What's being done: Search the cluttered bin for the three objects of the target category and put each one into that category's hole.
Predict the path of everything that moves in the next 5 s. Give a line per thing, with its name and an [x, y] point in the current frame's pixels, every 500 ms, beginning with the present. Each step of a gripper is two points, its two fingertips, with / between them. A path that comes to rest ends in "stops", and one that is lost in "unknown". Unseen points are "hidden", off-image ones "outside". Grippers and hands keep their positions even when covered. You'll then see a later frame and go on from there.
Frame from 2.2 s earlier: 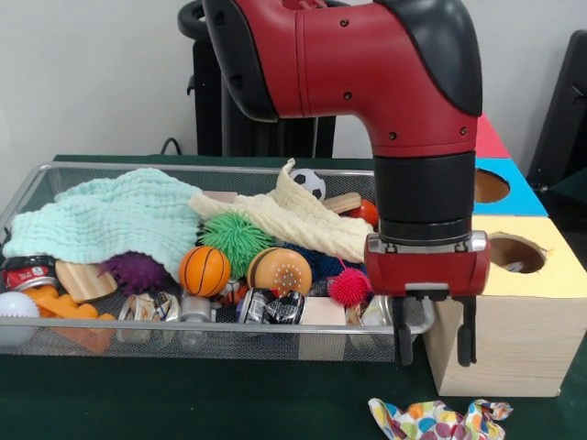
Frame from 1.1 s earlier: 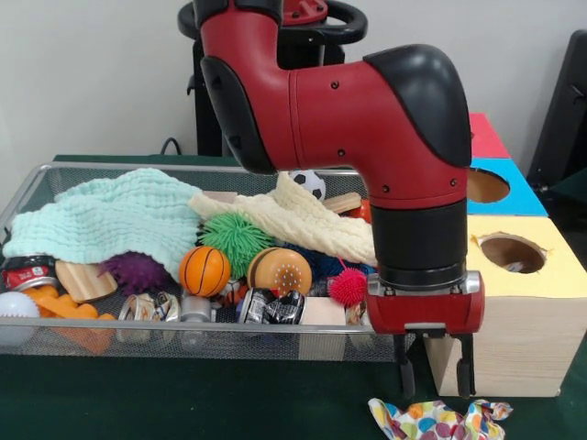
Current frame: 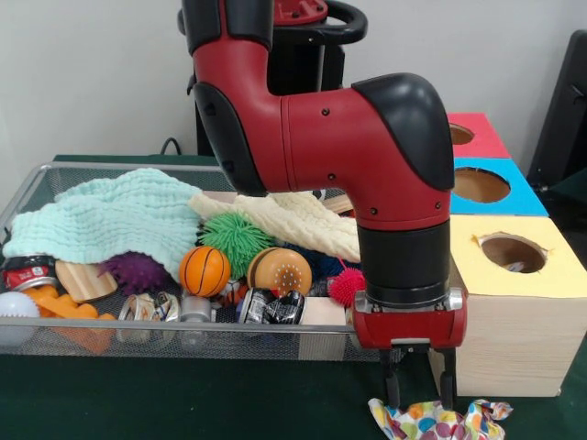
gripper: [436, 405]/[395, 406] [423, 410]/[403, 411] [416, 416]/[416, 416] [437, 415]/[396, 416] [437, 415]/[396, 417] [435, 427]/[394, 428] [416, 435]/[414, 435] [417, 431]/[417, 431] [433, 390]/[433, 390] [473, 361]/[448, 363] [482, 357]/[436, 361]

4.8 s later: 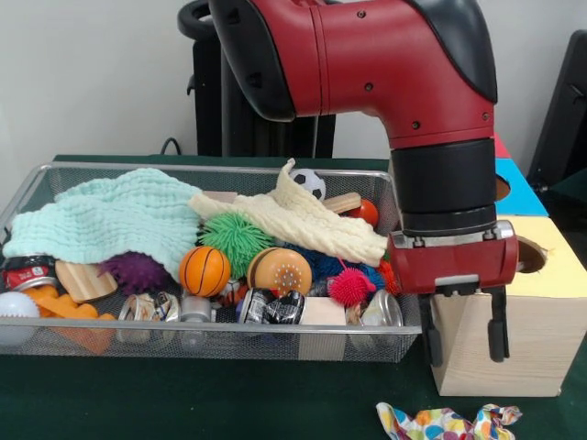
gripper: [485, 359]/[438, 364] [477, 357]/[432, 359] [475, 353]/[432, 349] [428, 335]/[390, 327] [287, 331]/[258, 320] [216, 344]/[194, 331] [233, 353]/[212, 339] [244, 354]/[222, 340] [257, 360]/[235, 345] [283, 365]/[259, 350] [290, 376]/[267, 360]

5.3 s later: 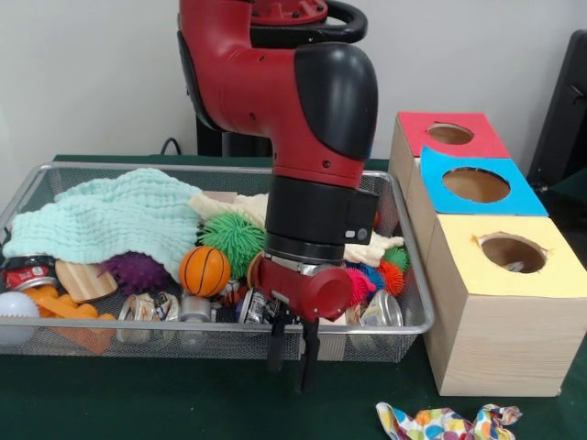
gripper: [293, 383]/[271, 367] [317, 392]/[293, 375] [330, 392]/[307, 375] [327, 393]/[305, 376] [337, 396]/[314, 379] [349, 401]/[326, 383] [350, 404]/[327, 386] [366, 401]/[344, 382] [394, 396]/[370, 378] [386, 398]/[363, 379] [344, 402]/[324, 383]

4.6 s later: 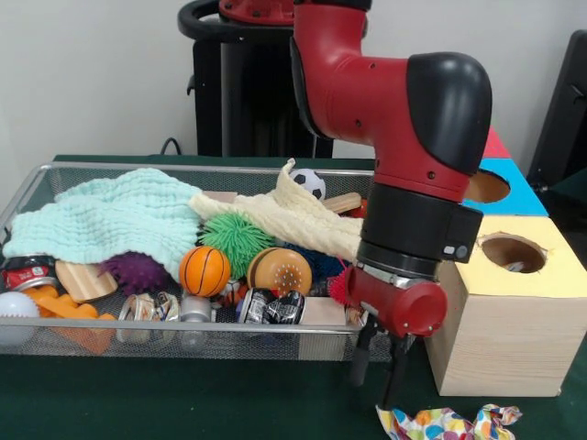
gripper: [375, 399]/[352, 380] [341, 403]/[322, 383] [343, 406]/[323, 386] [358, 410]/[338, 390] [375, 414]/[355, 394] [380, 416]/[359, 396] [393, 415]/[373, 395] [392, 415]/[372, 395] [386, 418]/[367, 397] [371, 422]/[355, 401] [384, 424]/[367, 402]

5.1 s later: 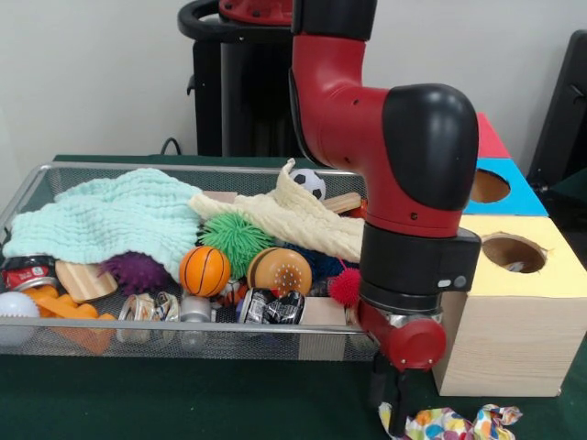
colorful polka-dot wrapper: [449, 427] [449, 427] [449, 427] [449, 427] [449, 427] [449, 427] [449, 427] [449, 427] [449, 427] [449, 427] [463, 426]
gripper: [387, 424]/[370, 402] [414, 422]/[394, 400] [420, 425]/[399, 403] [425, 433]/[404, 410] [422, 431]/[404, 407] [420, 433]/[403, 408] [416, 428]/[411, 420] [402, 425]/[402, 425] [396, 438]/[381, 414] [396, 438]/[381, 414] [415, 436]/[399, 411]

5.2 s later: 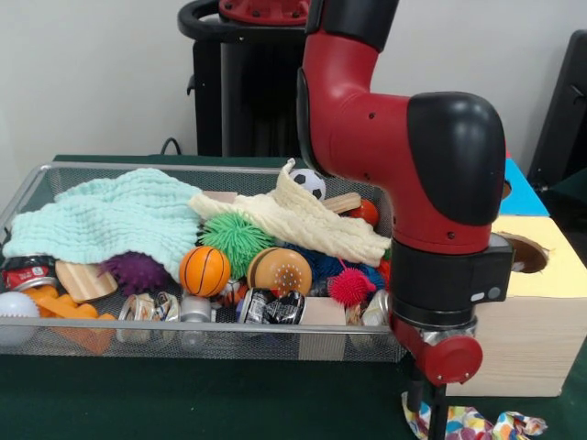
colorful polka-dot wrapper: [471, 425] [472, 425] [472, 425] [472, 425] [472, 425] [472, 425] [472, 425] [476, 427] [492, 432] [504, 437] [509, 438]
gripper: [427, 432]/[409, 407] [420, 429]/[403, 404] [419, 428]/[404, 405] [411, 416]/[411, 416] [410, 424]/[400, 407] [407, 427]/[393, 402] [396, 421]/[383, 396] [407, 416]/[393, 390] [434, 420]/[419, 394] [444, 430]/[438, 417] [447, 434]/[447, 434]

